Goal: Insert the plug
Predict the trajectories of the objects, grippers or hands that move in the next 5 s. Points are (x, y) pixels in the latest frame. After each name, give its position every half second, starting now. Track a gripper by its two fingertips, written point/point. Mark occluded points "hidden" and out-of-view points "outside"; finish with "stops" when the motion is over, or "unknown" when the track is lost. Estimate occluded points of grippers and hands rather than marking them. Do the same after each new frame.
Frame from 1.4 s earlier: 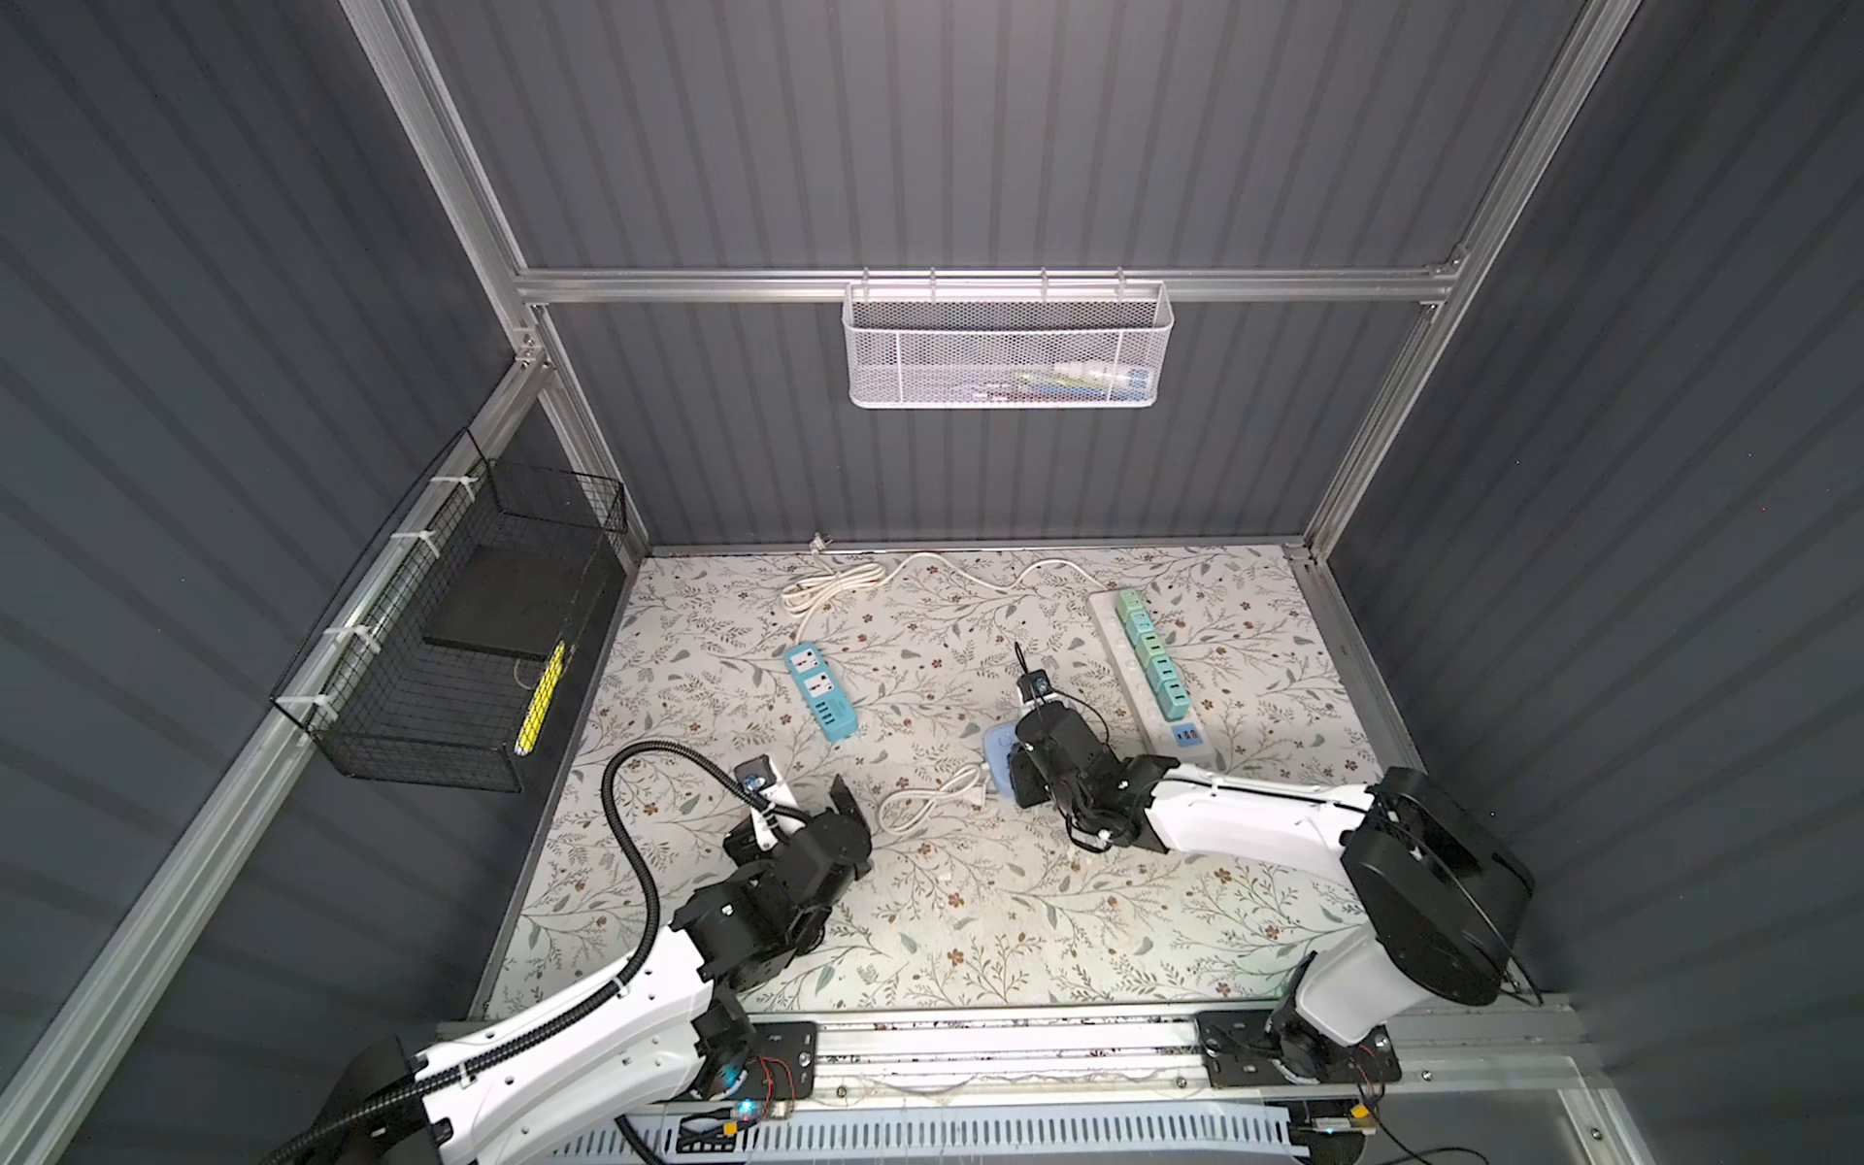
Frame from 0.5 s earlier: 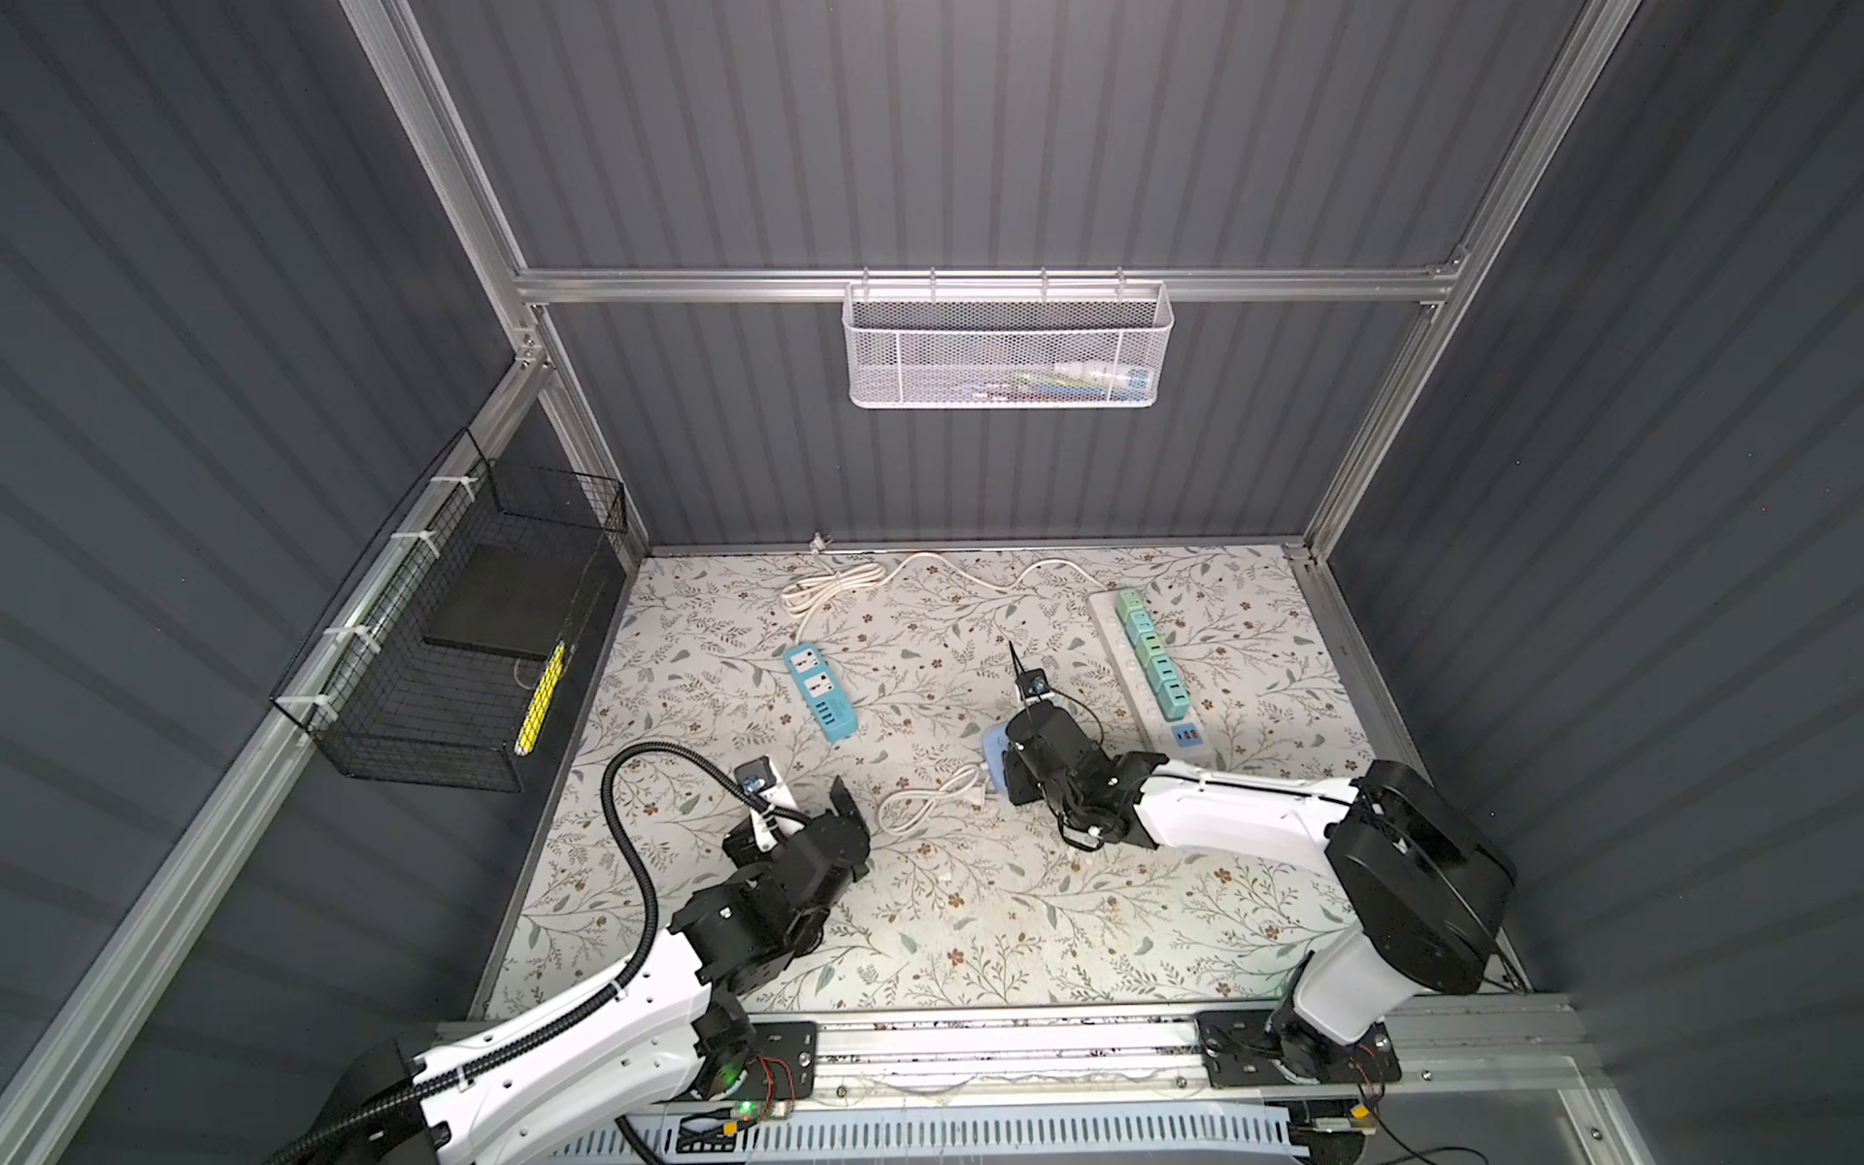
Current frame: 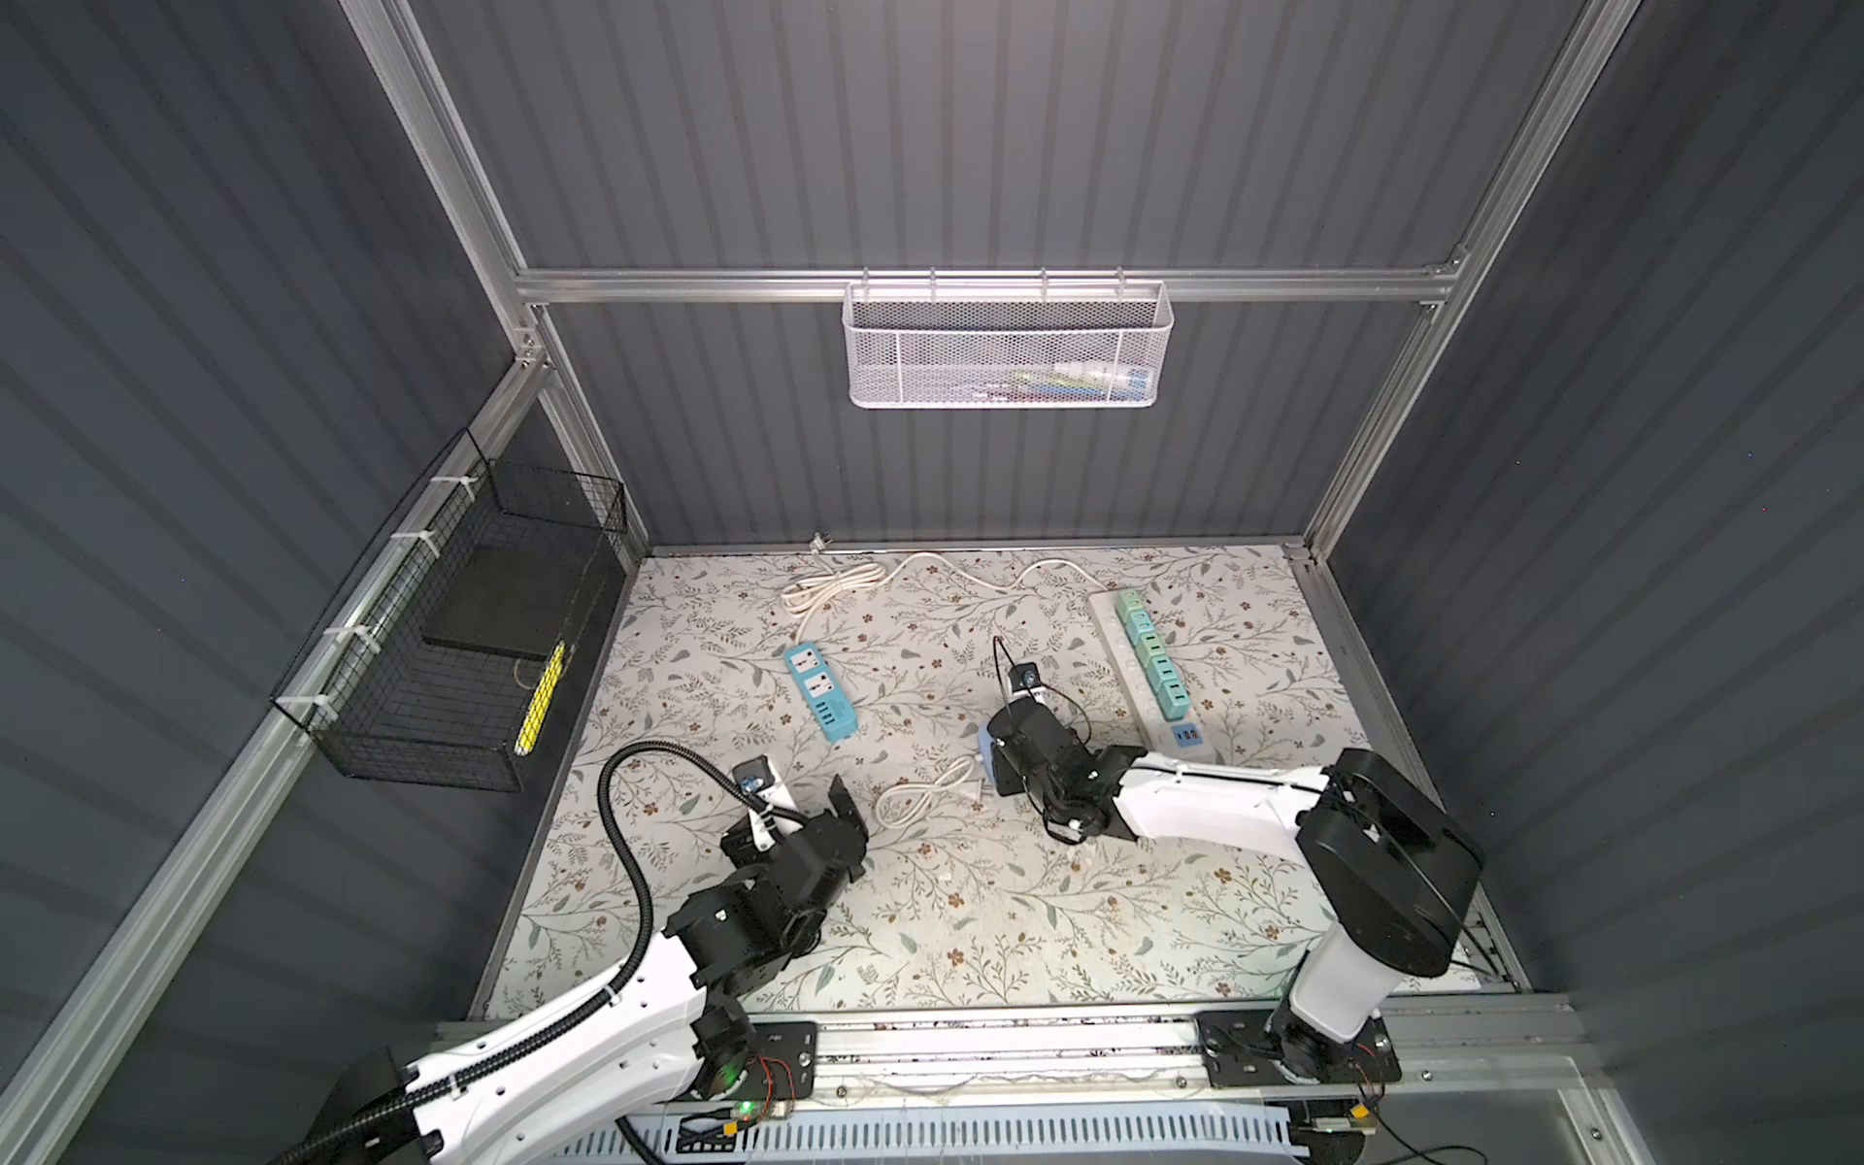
blue square socket block: (1013, 754) (1020, 759) (1027, 764) (1034, 769) (1035, 769) (1038, 770) (1040, 772) (1040, 772) (1040, 772) (1021, 742) (1005, 716)
pink plug: hidden hidden hidden hidden hidden hidden hidden hidden (1037, 775) (1021, 741) (1008, 711)
green plug: hidden hidden hidden hidden hidden hidden hidden (1048, 743) (1048, 743) (1022, 708) (999, 679)
robot's left gripper: (763, 808)/(839, 781) (761, 808)/(838, 782) (761, 805)/(837, 778) (778, 788)/(855, 762) (779, 785)/(855, 758) (767, 786)/(845, 759) (773, 773)/(852, 747) (776, 769)/(856, 744) (777, 764)/(857, 741) (758, 731)/(837, 702) (759, 707)/(833, 681)
robot's right gripper: (1004, 744)/(1024, 741) (990, 741)/(1010, 738) (1011, 765)/(1031, 758) (1023, 772)/(1043, 767) (1025, 771)/(1044, 767) (1027, 800)/(1070, 785) (1036, 758)/(1080, 747) (1040, 765)/(1086, 754) (1061, 825)/(1089, 824) (1031, 777)/(1058, 781) (1040, 687)/(1071, 694)

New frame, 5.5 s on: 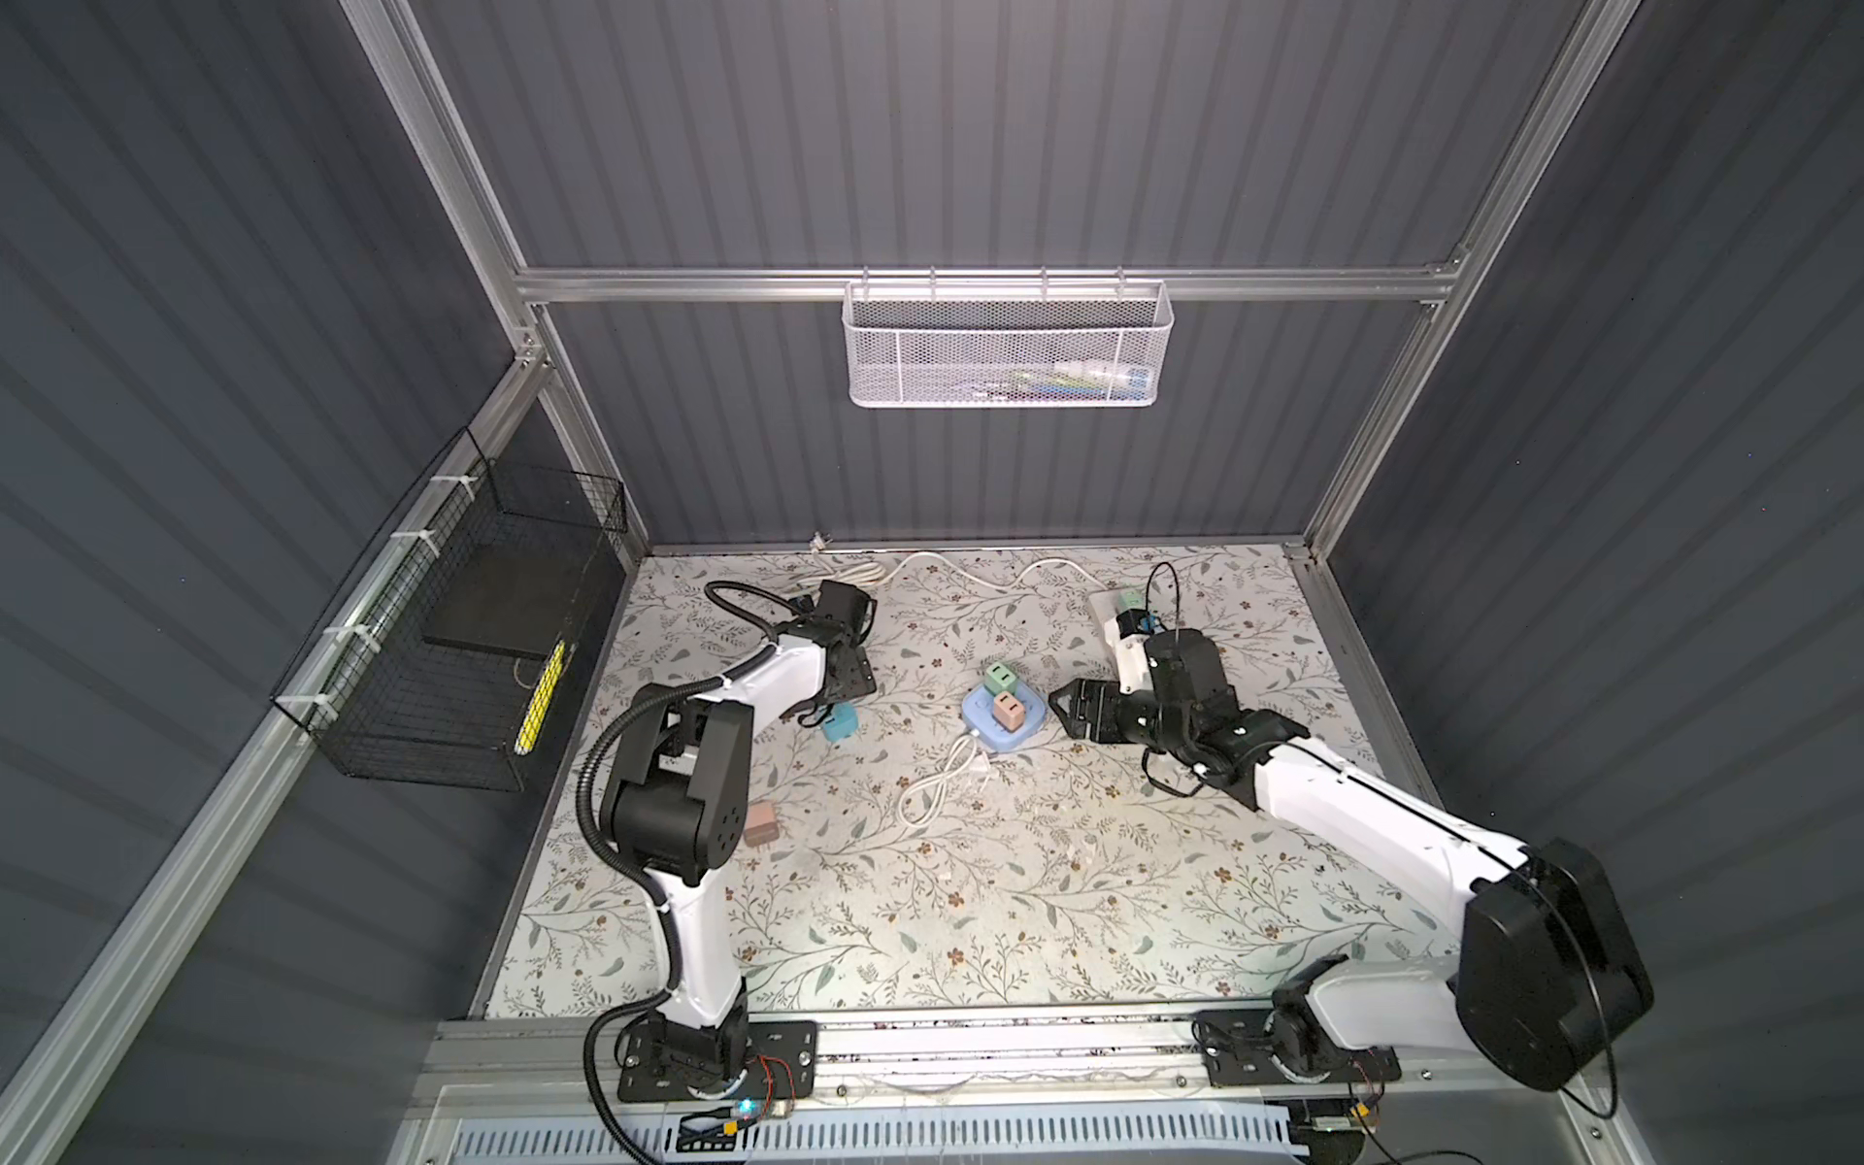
teal power strip: (824, 690) (827, 705) (865, 775) stops
pink plug: (760, 824) (760, 824) hidden hidden hidden hidden hidden hidden hidden hidden (993, 746)
robot's left gripper: (794, 698)/(852, 681) (820, 720)/(852, 710) (850, 798)/(886, 785) (784, 757)/(846, 730) (725, 824)/(782, 794) (743, 837)/(785, 818) (753, 834)/(783, 821) (824, 755)/(856, 754) (948, 736)/(977, 753) (981, 737)/(1008, 759) (980, 741)/(1007, 764)
robot's right gripper: (1050, 701)/(1098, 702) (1058, 727)/(1102, 724) (1060, 738)/(1104, 734) (1061, 740)/(1107, 736) (1062, 740)/(1108, 736) (1062, 743)/(1108, 739) (1061, 745)/(1107, 741) (1062, 746)/(1106, 742) (1051, 721)/(1075, 716) (1005, 738)/(1029, 730) (981, 750)/(999, 745)

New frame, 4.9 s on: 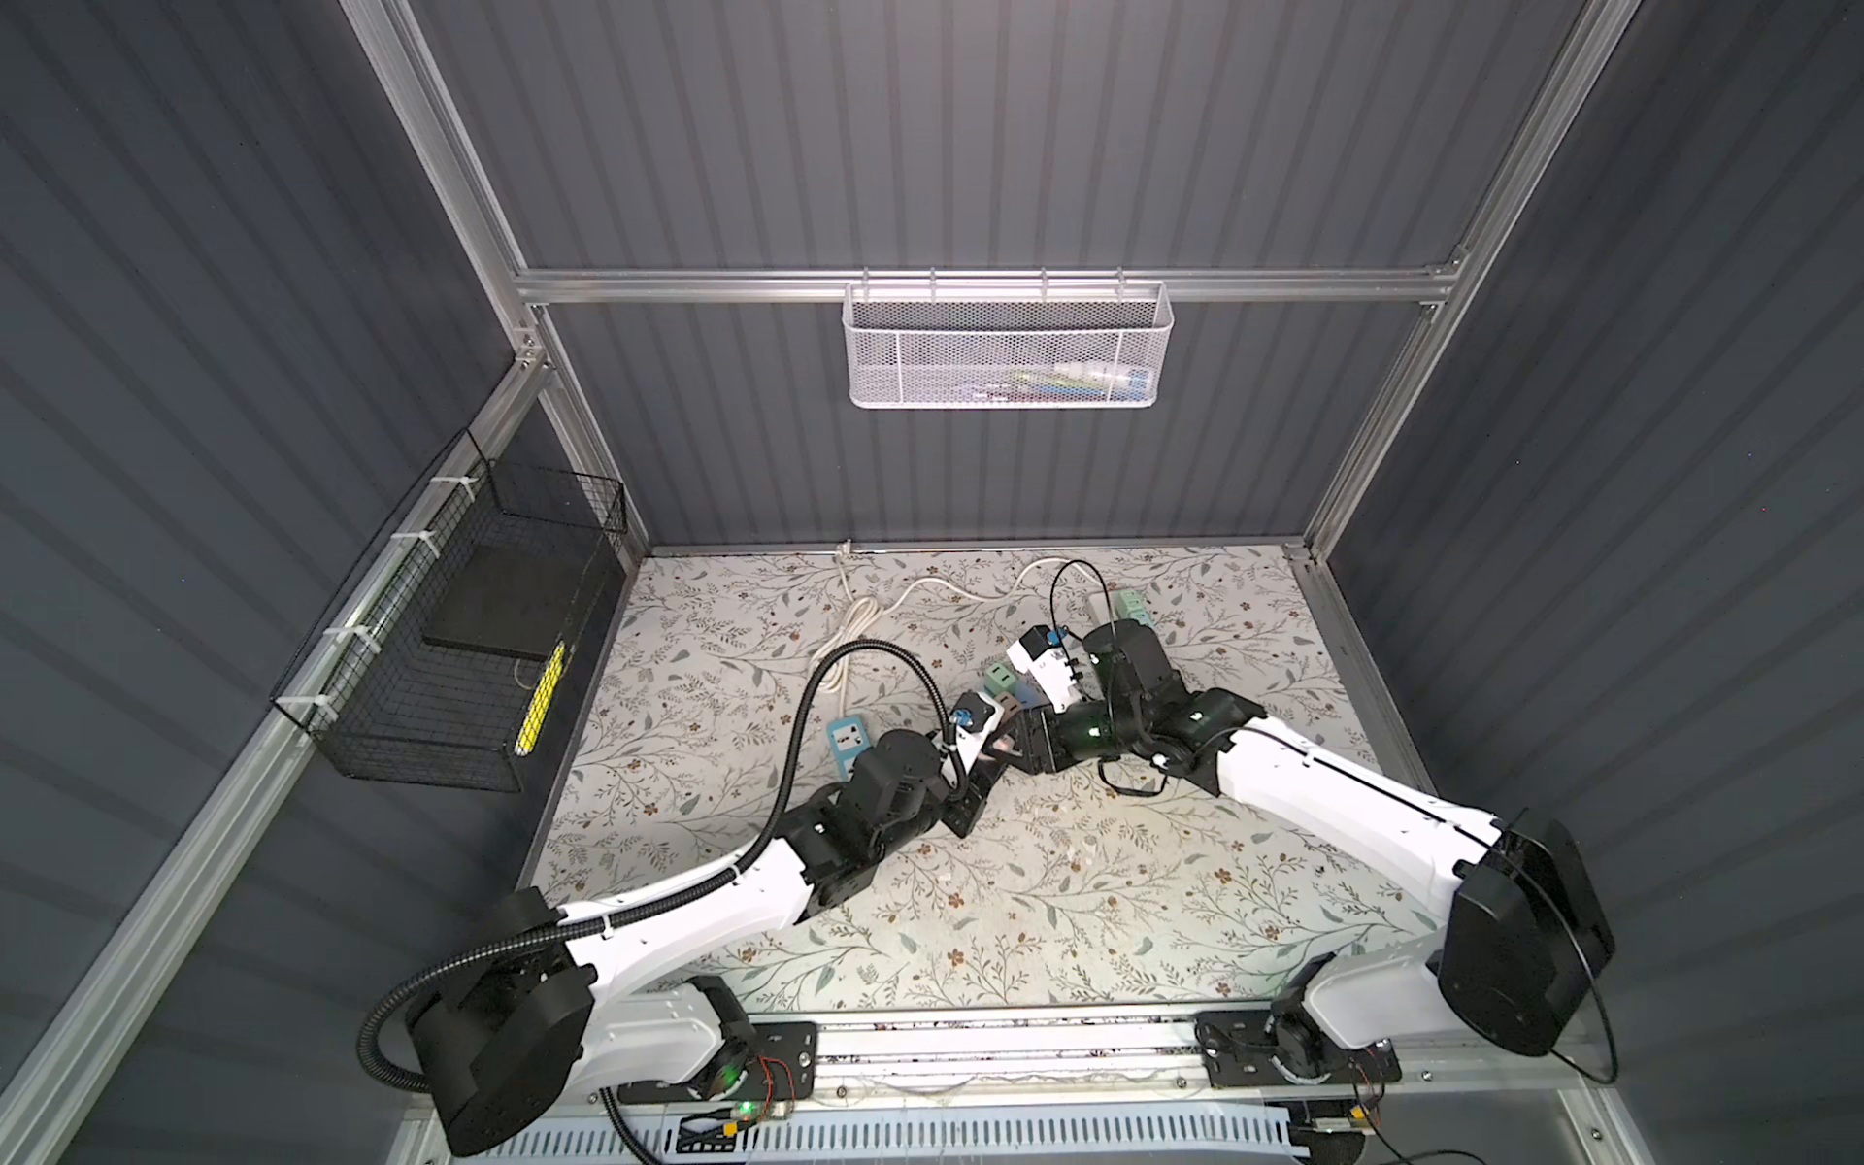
pink plug: (993, 746) (990, 746) (941, 731) hidden hidden hidden hidden hidden hidden (874, 760) (874, 760)
robot's left gripper: (981, 739)/(1007, 762) (957, 733)/(1004, 767) (772, 763)/(846, 745) (752, 805)/(805, 762) (756, 802)/(807, 754) (755, 802)/(806, 754) (752, 803)/(804, 754) (746, 795)/(800, 745) (739, 777)/(796, 730) stops
robot's right gripper: (982, 748)/(1002, 742) (978, 746)/(991, 742) (930, 734)/(946, 726) (872, 741)/(890, 734) (856, 749)/(875, 742) (857, 752)/(877, 747) (877, 764)/(896, 757) (865, 769)/(885, 761) (841, 786)/(883, 763) (859, 731)/(901, 713) (870, 755)/(909, 739)

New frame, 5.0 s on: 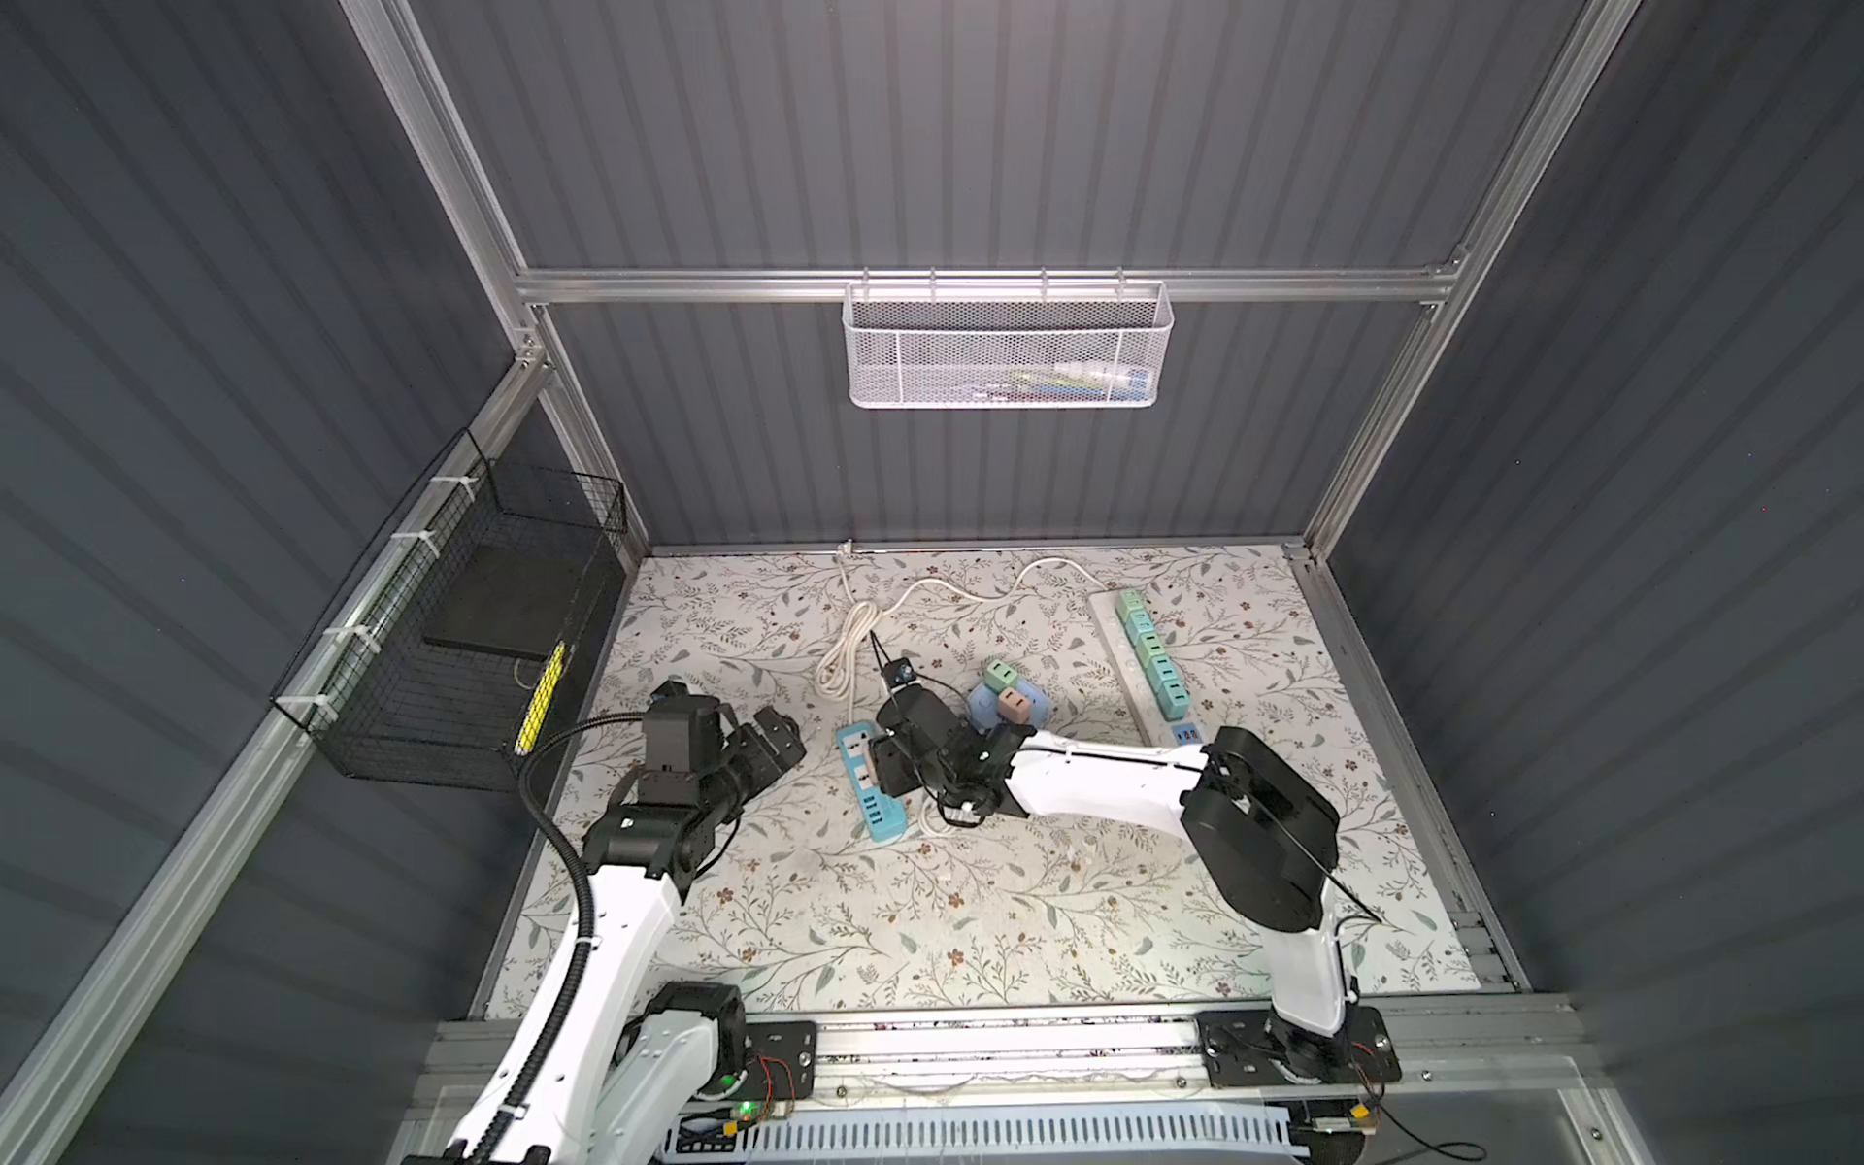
robot's left gripper: (735, 772)/(794, 725) (741, 738)/(803, 698) (734, 681)/(807, 656) (713, 706)/(787, 687) (705, 732)/(779, 727) (730, 720)/(799, 718) stops
robot's right gripper: (870, 755)/(909, 739) (869, 747)/(918, 727) (985, 671)/(1061, 648) (1159, 643)/(1237, 646) (1229, 693)/(1306, 701) (1226, 704)/(1297, 715) (1238, 688)/(1310, 706) stops

